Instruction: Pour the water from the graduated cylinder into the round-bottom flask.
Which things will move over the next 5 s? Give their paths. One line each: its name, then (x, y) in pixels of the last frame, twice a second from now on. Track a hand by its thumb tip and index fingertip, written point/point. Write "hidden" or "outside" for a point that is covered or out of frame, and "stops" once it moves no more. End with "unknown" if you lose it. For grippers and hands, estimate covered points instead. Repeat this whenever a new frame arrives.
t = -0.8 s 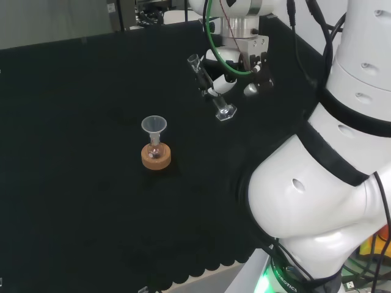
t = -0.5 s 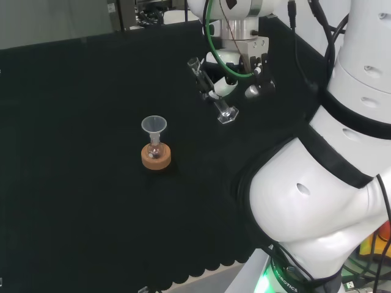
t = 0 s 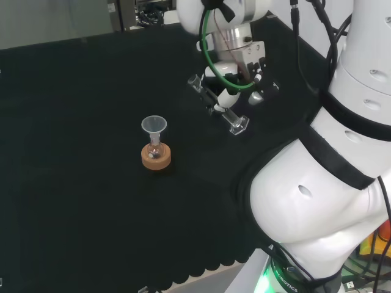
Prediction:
clear glass graduated cylinder: (218, 104) (208, 110) (208, 114) (209, 118) (208, 121) (206, 122) (203, 122) (202, 121) (200, 120) stops
five-fingered robot hand: (212, 111)/(205, 96) (203, 118)/(194, 105) (205, 122)/(194, 110) (206, 126)/(195, 115) (206, 129)/(194, 118) (203, 129)/(191, 119) (200, 129)/(188, 120) (199, 129)/(186, 119) (197, 128)/(184, 118) stops

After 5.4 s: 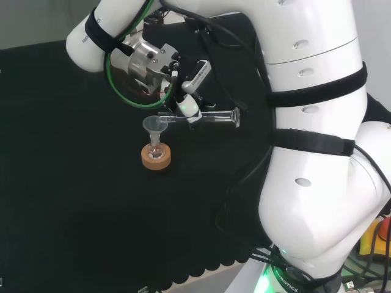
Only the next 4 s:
clear glass graduated cylinder: (199, 117) (200, 117) (201, 117) (201, 116) (201, 116) (200, 115) (199, 114) (198, 110) (200, 103)
five-fingered robot hand: (195, 125)/(183, 116) (196, 125)/(183, 116) (196, 125)/(184, 116) (197, 125)/(184, 115) (197, 124)/(184, 115) (196, 124)/(183, 114) (195, 122)/(182, 113) (194, 118)/(182, 108) (197, 110)/(186, 99)

